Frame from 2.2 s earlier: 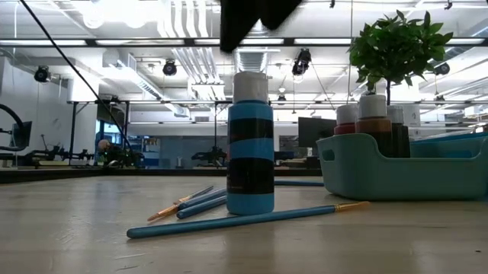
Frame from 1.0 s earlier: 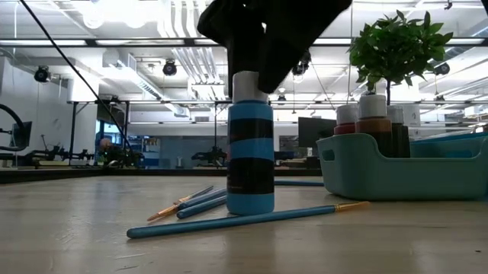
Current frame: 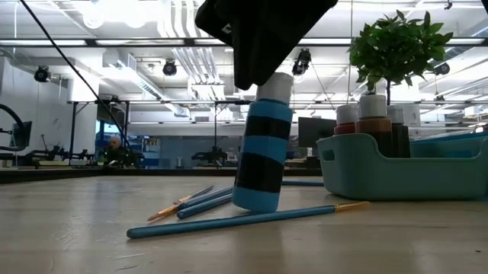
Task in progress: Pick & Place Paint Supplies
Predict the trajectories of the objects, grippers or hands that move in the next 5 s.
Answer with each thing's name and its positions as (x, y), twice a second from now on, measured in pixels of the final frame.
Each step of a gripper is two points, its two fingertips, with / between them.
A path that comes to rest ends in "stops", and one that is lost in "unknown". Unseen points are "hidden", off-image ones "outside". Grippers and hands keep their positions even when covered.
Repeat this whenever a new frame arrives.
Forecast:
blue paint bottle: (265, 144) (256, 145) (257, 145) (259, 134) (262, 114) (323, 75) (441, 43) (424, 105) (431, 125) (428, 135) (429, 144)
robot's right gripper: (257, 83)/(247, 87) (262, 77)/(234, 88) (273, 94)/(240, 101) (275, 99)/(242, 104) (269, 103)/(253, 106) (317, 26)/(301, 36) (440, 2)/(423, 17) (423, 59)/(417, 67) (424, 85)/(418, 91) (424, 97)/(418, 103) (426, 110)/(420, 114)

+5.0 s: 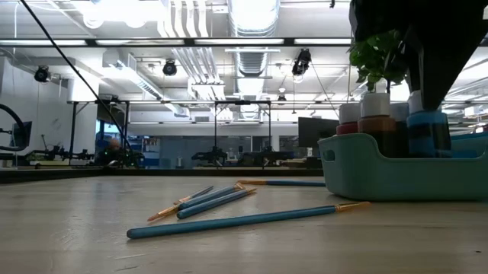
robot's left gripper: outside outside outside outside (179, 46)/(174, 39) (193, 62)/(198, 56) (194, 102)/(202, 99) (202, 139)/(212, 137) (210, 159)/(220, 156) (221, 165)/(233, 160) (223, 187)/(236, 183)
robot's right gripper: (426, 110)/(420, 114) (426, 112)/(417, 117) (430, 95)/(417, 107) outside outside outside outside outside outside stops

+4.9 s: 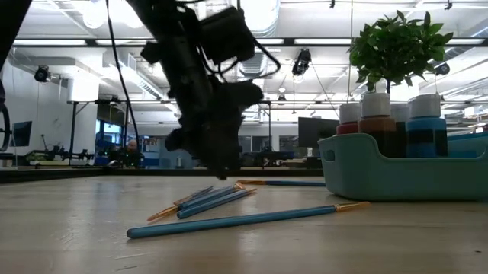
wide blue paintbrush: (211, 196) (213, 196) (213, 196) (209, 196) (208, 170) (224, 108) (266, 25) (300, 3) (316, 1) hidden hidden
thin blue paintbrush: (194, 196) (194, 196) (194, 196) (191, 194) (162, 188) (144, 185) stops
blue paintbrush: (188, 204) (188, 204) (188, 204) (181, 201) (188, 191) (191, 185) stops
robot's left gripper: (224, 179)/(237, 175) (235, 191)/(248, 185) (236, 192)/(251, 185) (246, 190)/(252, 187) (259, 179)/(259, 179) (272, 96)/(272, 96) outside outside outside outside outside

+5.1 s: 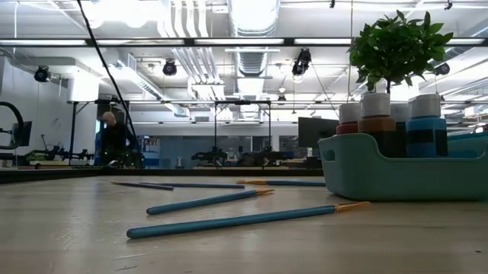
wide blue paintbrush: hidden (395, 4) (433, 63) (468, 112) hidden hidden hidden hidden hidden hidden hidden
robot's left gripper: outside outside outside outside outside (144, 77)/(132, 76) (112, 138)/(103, 140) (112, 158)/(105, 160) (122, 164)/(117, 166) (123, 183)/(114, 187) (120, 188)/(112, 189)
robot's right gripper: outside outside (403, 66)/(404, 66) (458, 121)/(459, 121) (460, 129)/(462, 126) (437, 75)/(436, 80) outside outside outside outside outside

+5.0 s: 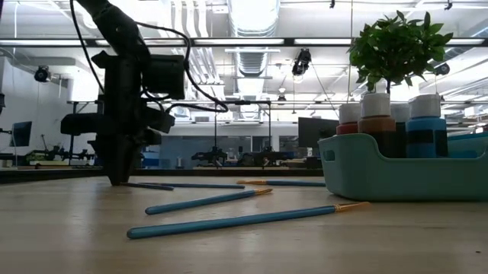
thin blue paintbrush: (143, 185) (147, 185) (149, 185) hidden hidden hidden hidden hidden hidden (483, 36) (483, 77)
blue paintbrush: (191, 185) (213, 181) (228, 178) stops
robot's left gripper: (120, 188)/(112, 189) (114, 190)/(114, 190) (133, 166)/(132, 166) (220, 66)/(220, 66) outside outside outside (259, 0)/outside (238, 20)/(224, 15) (235, 24)/(220, 18) (231, 28)/(216, 22)
robot's right gripper: outside outside outside outside outside outside outside outside outside (467, 52)/(467, 52) (486, 105)/(486, 105)

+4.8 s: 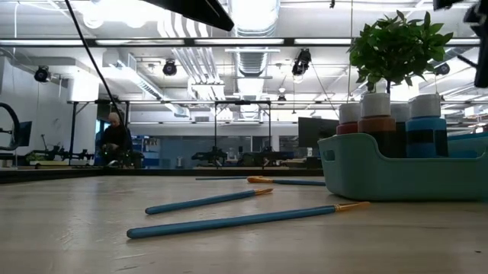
thin blue paintbrush: (482, 68) (483, 86) hidden hidden hidden hidden hidden hidden hidden hidden hidden
medium blue paintbrush: (208, 201) (208, 201) (208, 201) (208, 201) (208, 201) (211, 199) (213, 198) (216, 195) (196, 191) (188, 187) (185, 186)
robot's left gripper: (231, 28)/(216, 22) (231, 28)/(216, 21) (229, 30)/(214, 24) (218, 69)/(205, 57) (235, 155)/(236, 160) (234, 194)/(237, 200) (217, 216)/(218, 222) (214, 210)/(214, 210) (204, 154)/(204, 154) (217, 157)/(218, 161) (232, 160)/(237, 162)
robot's right gripper: (483, 87)/(483, 87) (486, 108)/(486, 108) (486, 107)/(484, 105) outside/(482, 86) outside/(475, 36) (486, 33)/(474, 45) outside/(476, 38) outside/(477, 30) outside outside outside

